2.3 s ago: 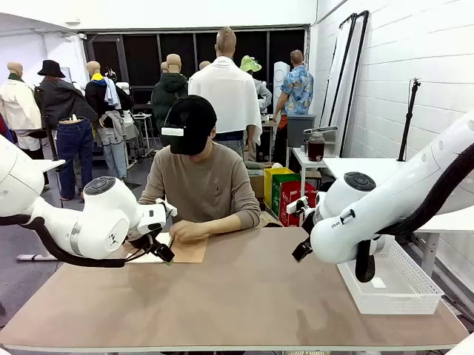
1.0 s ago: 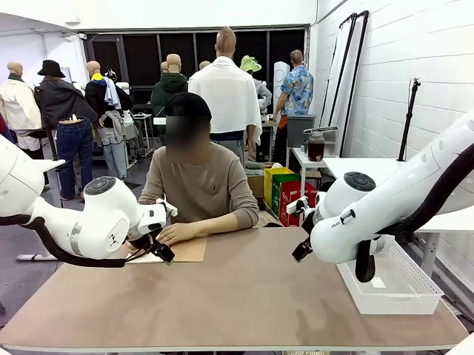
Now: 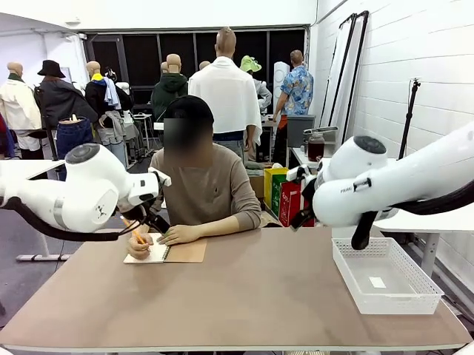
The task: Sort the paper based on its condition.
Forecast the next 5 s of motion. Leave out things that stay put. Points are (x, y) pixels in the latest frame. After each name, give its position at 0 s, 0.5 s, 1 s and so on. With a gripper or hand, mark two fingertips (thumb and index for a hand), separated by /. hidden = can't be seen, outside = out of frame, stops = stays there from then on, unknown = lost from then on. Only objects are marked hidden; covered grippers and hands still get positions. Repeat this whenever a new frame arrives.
orange pencil: (136, 234) (143, 237) (145, 237) (146, 237) (146, 237) (146, 237) (144, 237) (142, 237) (140, 237) (138, 238) (136, 238)
hand on the left: (149, 245)/(147, 250) (154, 247)/(155, 253) (156, 247)/(157, 254) (157, 248)/(157, 254) (157, 248)/(157, 254) (156, 248)/(156, 254) (154, 247)/(154, 254) (152, 247)/(152, 254) (150, 248)/(150, 254) stops
robot's left gripper: (167, 234)/(146, 223) (160, 210)/(139, 198) (153, 201)/(131, 188) (147, 204)/(124, 193) (149, 209)/(125, 202) stops
robot's right gripper: (313, 217)/(293, 229) (312, 189)/(293, 202) (312, 184)/(293, 197) (310, 180)/(293, 193) stops

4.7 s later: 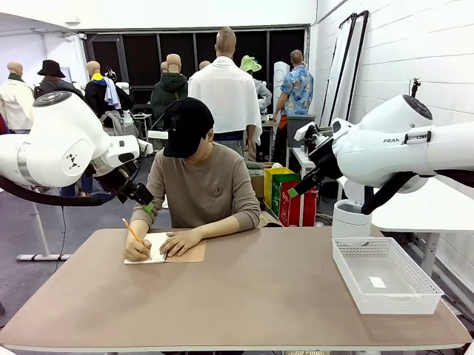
orange pencil: (137, 239) (135, 238) (136, 237) (126, 237) (129, 239) (128, 238) (128, 237) (126, 237) (123, 237) stops
hand on the left: (149, 249)/(148, 255) (147, 249)/(146, 255) (145, 248)/(144, 255) (137, 248)/(137, 254) (139, 249)/(139, 255) (139, 249)/(139, 255) (137, 249)/(136, 255) (134, 249)/(133, 255) (132, 249)/(131, 255) stops

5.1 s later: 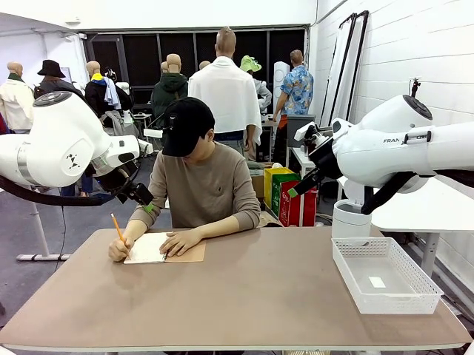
white paper sheet: (149, 248) (149, 248) (149, 248) (149, 248) (149, 248) (150, 246) (152, 244) (160, 234) (171, 218) (176, 213) (181, 213)
orange pencil: (121, 237) (138, 234) (154, 232) (182, 226) (221, 243) stops
hand on the left: (130, 248)/(127, 255) (142, 240)/(139, 247) (154, 232)/(150, 238) (176, 224)/(179, 228) (158, 254)/(144, 263) (159, 252)/(154, 254) (166, 247)/(161, 253) (177, 231)/(175, 239) (190, 207)/(192, 215) (191, 201)/(194, 208) (188, 204)/(191, 209)
hand on the right: (167, 234)/(159, 249) (168, 230)/(164, 243) (169, 227)/(169, 237) (180, 221)/(181, 227) (215, 243)/(221, 248) (213, 241)/(224, 245) (190, 242)/(190, 251) (176, 243)/(171, 255) (176, 244)/(172, 255) (180, 239)/(176, 251) (189, 226)/(186, 239)

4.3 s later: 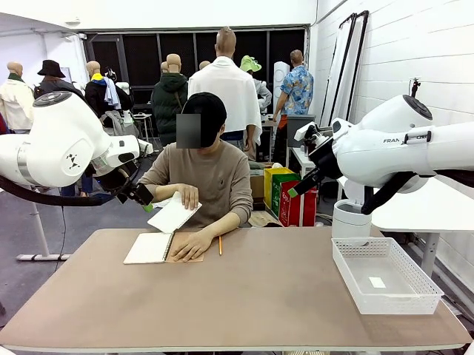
white paper sheet: (174, 213) (179, 213) (184, 212) (189, 211) (193, 206) (196, 201) (210, 199) (239, 204) (246, 209) (248, 212) (249, 212)
hand on the left: (193, 200)/(196, 207) (189, 203)/(192, 209) (186, 205)/(189, 210) (182, 207)/(184, 212) (172, 209)/(174, 215) (163, 211)/(163, 217) (160, 216)/(161, 222) (168, 220)/(169, 226) stops
hand on the right: (176, 244)/(172, 255) (185, 231)/(182, 244) (194, 218)/(191, 232) (203, 208)/(200, 222) (209, 206)/(206, 217) (215, 204)/(211, 212) (228, 205)/(222, 211) (245, 207)/(237, 212) (248, 208)/(240, 214) (249, 210)/(243, 216) (250, 210)/(244, 216)
robot's right gripper: (307, 180)/(291, 193) (307, 180)/(291, 193) (307, 180)/(291, 193) (307, 180)/(291, 193) (307, 180)/(291, 193) (307, 180)/(291, 193) (307, 180)/(291, 193) (307, 180)/(291, 193) (307, 180)/(291, 193) (312, 186)/(293, 184) (312, 201)/(294, 189)

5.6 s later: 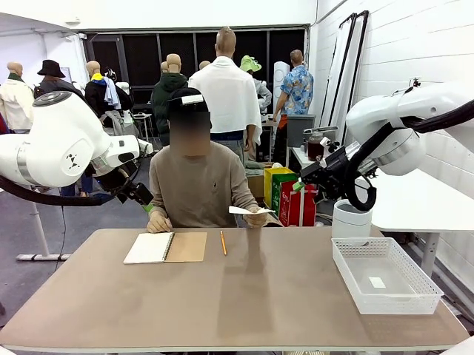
white paper sheet: (250, 211) (250, 209) (252, 209) (253, 209) (253, 209) (253, 209) (254, 212) (288, 207) (313, 212) (332, 223) (348, 238)
orange pencil: (223, 243) (223, 243) (223, 243) (223, 243) (223, 243) (223, 243) (223, 243) (223, 243) (206, 235) (179, 222) (153, 223)
hand on the left: (170, 222)/(170, 228) (170, 223)/(170, 229) (170, 223)/(170, 229) (170, 223)/(170, 229) (170, 223)/(170, 229) (170, 223)/(170, 229) (170, 223)/(170, 229) (171, 223)/(171, 229) (170, 221)/(168, 227) (168, 218)/(164, 225) (157, 227)/(156, 235)
hand on the right: (250, 209)/(244, 215) (251, 208)/(244, 214) (252, 208)/(245, 214) (252, 208)/(245, 214) (253, 208)/(245, 214) (253, 208)/(245, 214) (256, 209)/(247, 215) (230, 229)/(234, 232) (207, 229)/(213, 234) (186, 215)/(186, 227) (171, 224)/(166, 238)
robot's right gripper: (314, 202)/(295, 190) (297, 220)/(283, 197) (279, 220)/(270, 194) (272, 220)/(265, 194) (270, 216)/(266, 201) (266, 210)/(265, 208) (266, 203)/(266, 203) (289, 191)/(289, 191) (336, 213)/(335, 213) (341, 218)/(341, 218) (352, 223)/(352, 223)

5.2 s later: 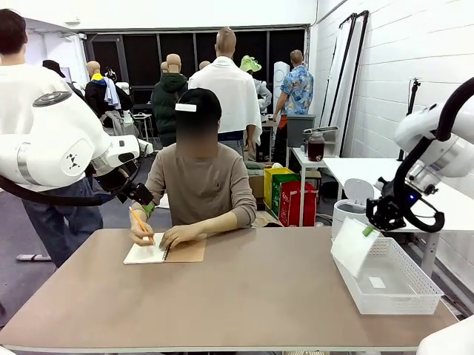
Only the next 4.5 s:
white paper sheet: (354, 246) (364, 248) (368, 257) (372, 265) (376, 274) (385, 273) (389, 274) (373, 278) stops
orange pencil: (142, 227) (142, 239) (142, 239) (142, 239) (142, 239) (142, 238) (142, 238) (139, 239) stops
hand on the left: (150, 234)/(152, 243) (156, 248)/(156, 254) (156, 248)/(155, 254) (155, 248)/(155, 254) (155, 248)/(154, 254) (154, 248)/(154, 254) (153, 248)/(153, 254) (150, 248)/(149, 254) stops
robot's right gripper: (365, 235)/(365, 235) (383, 247)/(383, 247) (390, 259)/(390, 259) (385, 268)/(384, 268) (397, 271)/(383, 264) (408, 272)/(377, 259) (413, 267)/(378, 256) (411, 259)/(376, 251) (403, 238)/(369, 231) (404, 238)/(369, 232)

